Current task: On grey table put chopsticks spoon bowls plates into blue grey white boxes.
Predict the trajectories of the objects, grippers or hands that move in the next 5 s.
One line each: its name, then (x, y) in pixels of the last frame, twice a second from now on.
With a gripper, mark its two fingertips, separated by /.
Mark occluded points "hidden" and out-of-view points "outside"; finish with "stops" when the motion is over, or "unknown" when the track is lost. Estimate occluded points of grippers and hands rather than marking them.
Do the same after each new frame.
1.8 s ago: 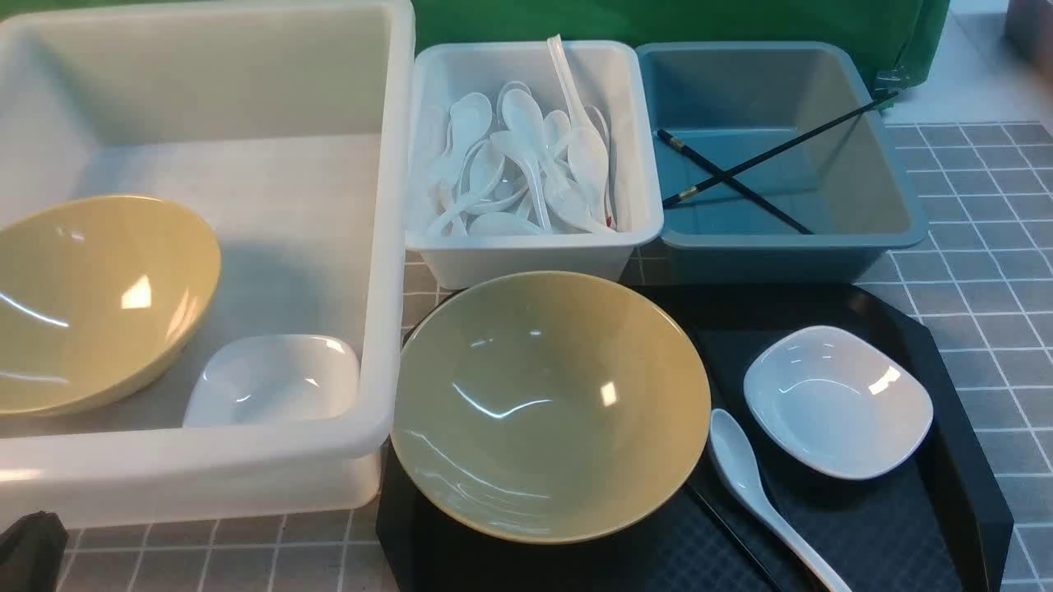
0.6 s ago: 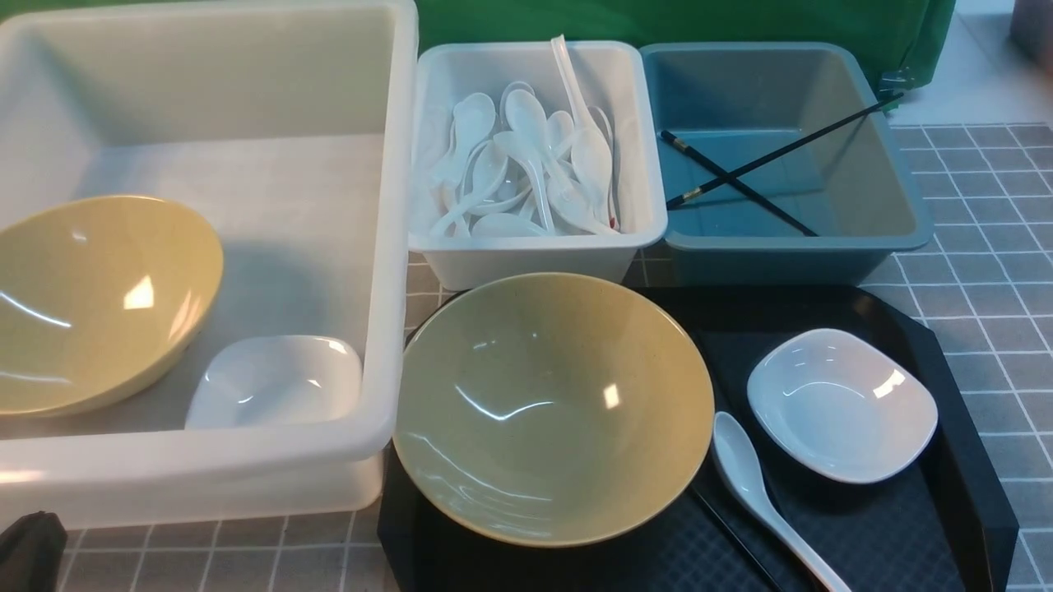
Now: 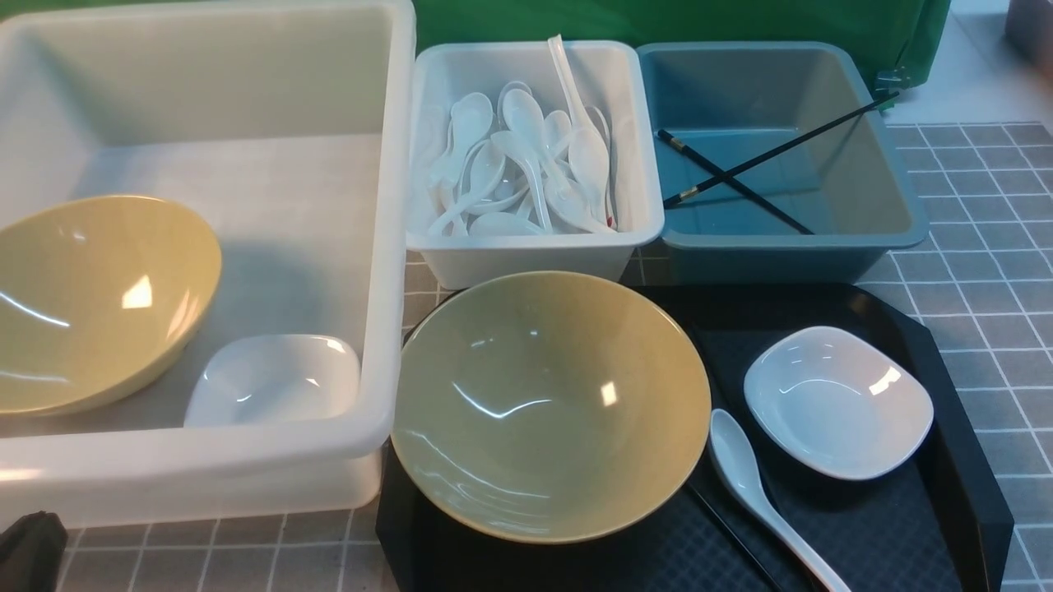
large yellow bowl: (551, 406) (551, 406) (551, 406) (551, 406) (551, 406) (578, 411) (596, 414) (602, 413) (621, 373) (467, 155) (265, 159)
robot's left gripper: (49, 529)/(49, 529) outside outside outside (525, 324)/(525, 324) (645, 435)/(645, 435) (587, 295)/(598, 306) (492, 312)/(539, 346) (524, 314)/(529, 318) (372, 47)/(374, 47) outside
robot's right gripper: outside outside outside outside (1029, 488)/(1035, 486) (964, 484)/(969, 482) (963, 481)/(968, 478) (962, 475)/(967, 472) stops

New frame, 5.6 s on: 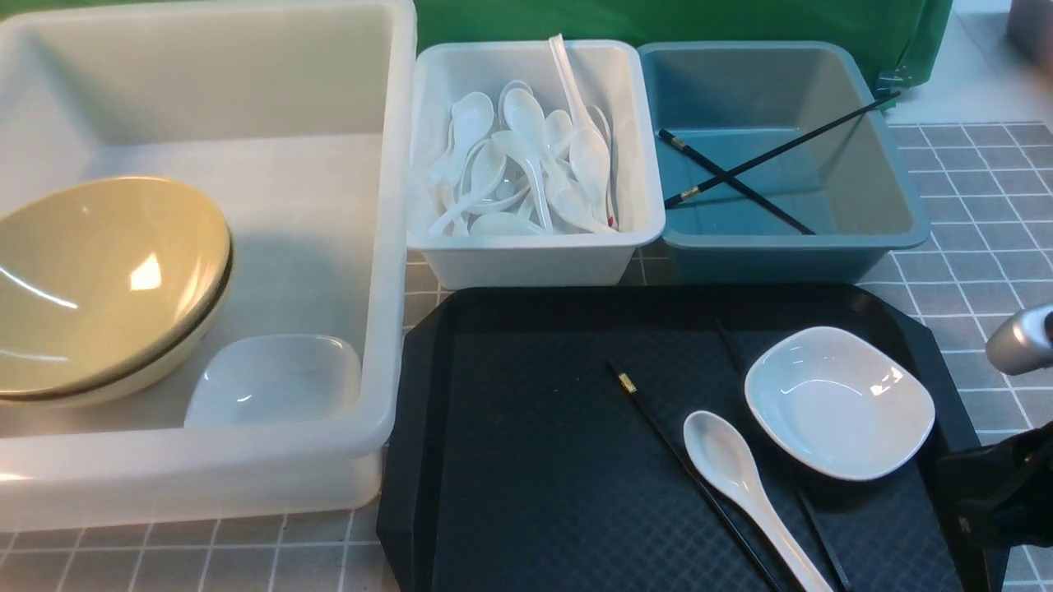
white soup spoon: (750, 498) (747, 500) (735, 483) (676, 332) (578, 226) (518, 163) stops
black chopstick with gold band: (696, 485) (696, 485) (688, 487) (615, 505) (615, 505) (615, 505) (615, 505) (615, 505) (602, 511) (590, 517) (615, 488)
black chopstick: (780, 452) (780, 452) (780, 452) (780, 452) (780, 452) (780, 452) (773, 452) (714, 472) (632, 496) (599, 504) (620, 479)
robot's left gripper: outside (171, 84)/(172, 84) (177, 381)/(177, 381) (96, 393)/(96, 393) (105, 381)/(105, 381) (106, 387)/(106, 387) (103, 378)/(103, 378) stops
robot's right gripper: (947, 478)/(957, 475) (833, 542)/(855, 524) (785, 568)/(803, 551) (737, 415)/(746, 407) (554, 140)/(578, 128) (701, 298)/(731, 281) (799, 532)/(830, 512) (782, 517)/(789, 510) (673, 557)/(678, 548) (595, 524)/(624, 482) (598, 520)/(606, 506)

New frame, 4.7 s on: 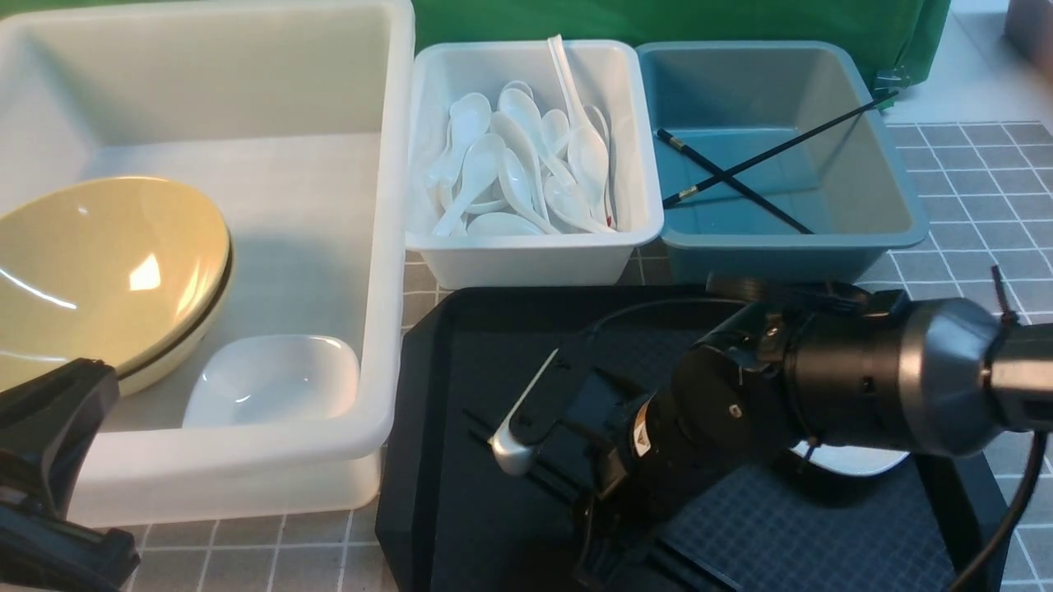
black chopstick with gold band: (589, 518) (632, 469) (683, 310) (719, 183) (694, 187) stops
black chopstick: (597, 505) (635, 462) (688, 308) (729, 186) (723, 194) stops
small white dish: (839, 400) (839, 400) (839, 400) (839, 399) (839, 397) (828, 391) (805, 379) (689, 288) (468, 195) (297, 298) (273, 383)
black chopstick with gold band: (780, 150) (780, 150) (783, 147) (783, 140) (776, 115) (775, 110) (775, 110) (775, 110) (775, 110) hidden (775, 110)
robot's left gripper: (103, 377)/(104, 377) (104, 378)/(104, 378) (104, 378)/(104, 378) (104, 378)/(104, 378) (103, 377)/(104, 377) (104, 379)/(105, 379) (84, 372)/(84, 372) outside outside (8, 382)/(9, 382) (4, 380)/(5, 380)
robot's right gripper: (589, 545)/(613, 503) (612, 466)/(622, 453) (726, 73)/(741, 66) (746, 152)/(787, 142) (825, 354)/(866, 336) (811, 359)/(849, 338) (830, 370)/(850, 359) (806, 188)/(814, 184) (510, 105)/(519, 102) (298, 282)/(314, 273) (313, 168)/(342, 135)

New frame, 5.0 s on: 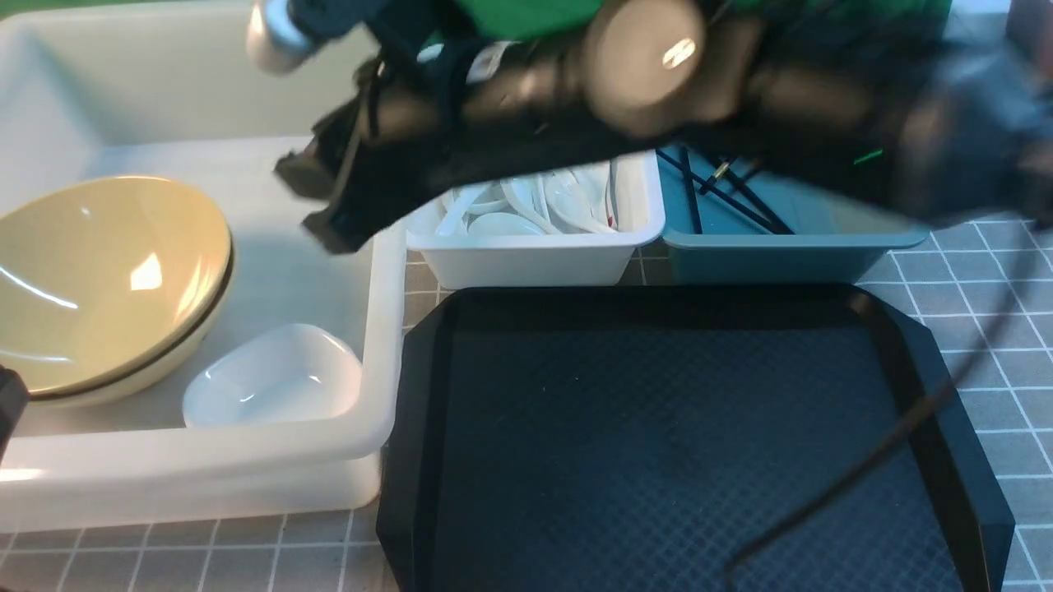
robot's left gripper: (4, 380)/(4, 380) (14, 388)/(14, 388) (14, 389)/(14, 389) (14, 388)/(14, 388) (14, 389)/(15, 389) (14, 389)/(15, 389) (23, 399)/(23, 399) outside (57, 530)/(58, 530) stops
robot's right gripper: (297, 184)/(331, 148) (838, 178)/(842, 173) (864, 455)/(869, 452) outside outside outside stops

